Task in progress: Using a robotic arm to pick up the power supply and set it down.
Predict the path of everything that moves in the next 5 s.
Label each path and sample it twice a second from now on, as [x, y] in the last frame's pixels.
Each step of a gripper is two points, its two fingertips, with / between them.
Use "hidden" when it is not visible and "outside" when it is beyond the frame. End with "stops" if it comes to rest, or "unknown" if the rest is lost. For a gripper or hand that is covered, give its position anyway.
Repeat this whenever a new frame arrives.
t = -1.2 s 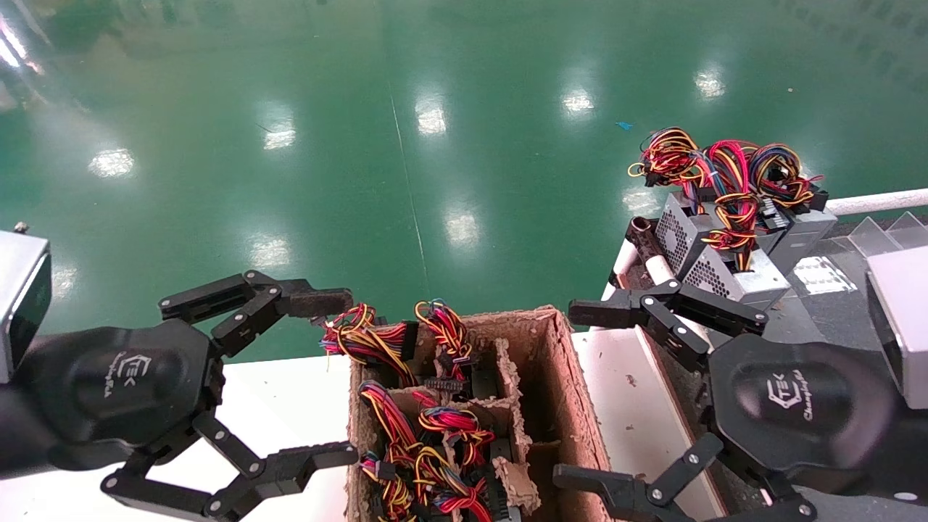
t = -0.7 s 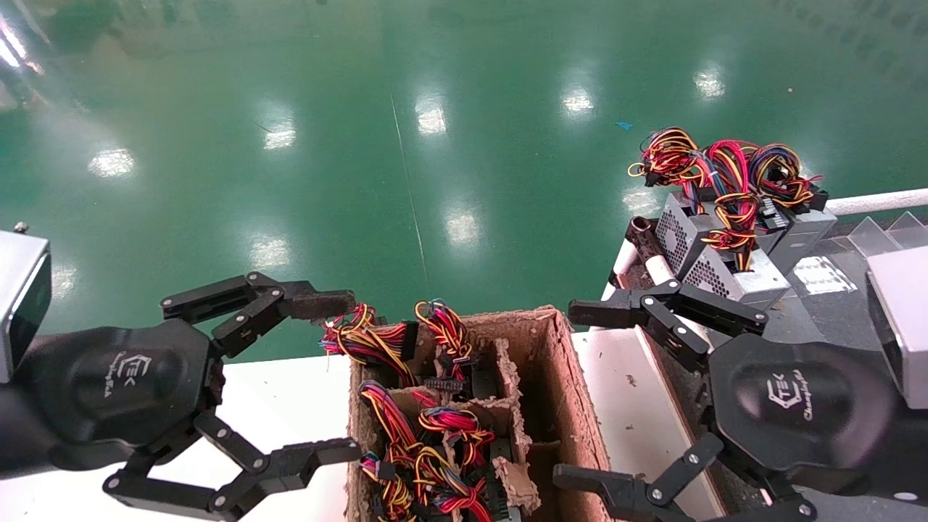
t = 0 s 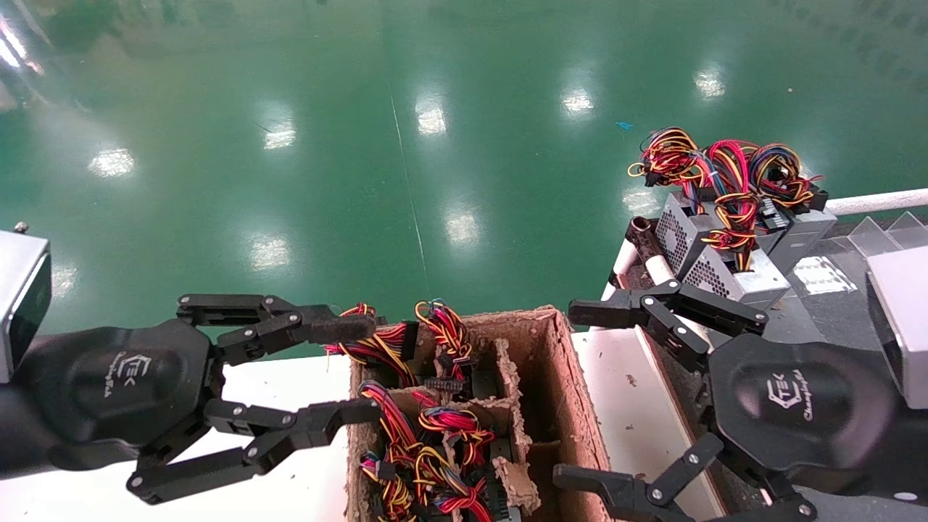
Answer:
grey power supply with cables: [471, 507] [471, 507] [471, 507] [471, 507] [471, 507] [471, 507] [473, 501] [485, 459] [588, 346] [747, 199] [836, 265]
robot's left gripper: [370, 422]/[370, 320] [381, 384]/[380, 349] [382, 371]/[382, 362] [382, 379]/[381, 354] [375, 408]/[375, 331] [358, 443]/[360, 307] [350, 455]/[353, 300] stops
robot's right gripper: [560, 473]/[568, 342] [556, 479]/[565, 351] [529, 508]/[542, 410] outside/[508, 464] outside/[483, 483] outside/[470, 494] [462, 512]/[464, 495] [469, 423]/[472, 411] [544, 252]/[548, 239] [776, 57]/[786, 40] outside

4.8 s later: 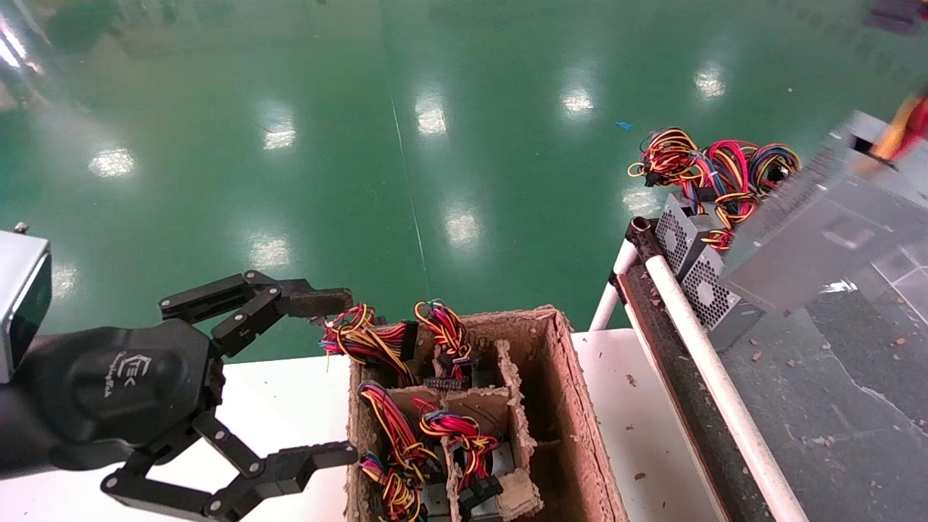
grey power supply with cables: [826, 213] [851, 342] [854, 331] [813, 306] [788, 285] [776, 271] [774, 276] [772, 281] stops
robot's right gripper: [921, 70]/outside outside [914, 273]/[922, 264] [858, 246]/[865, 239] [810, 217]/[817, 209] [784, 199]/[790, 192] [786, 207]/[800, 190] [802, 235]/[833, 197] [817, 205]/[867, 155] [753, 224]/[797, 164] [681, 271]/[713, 201]

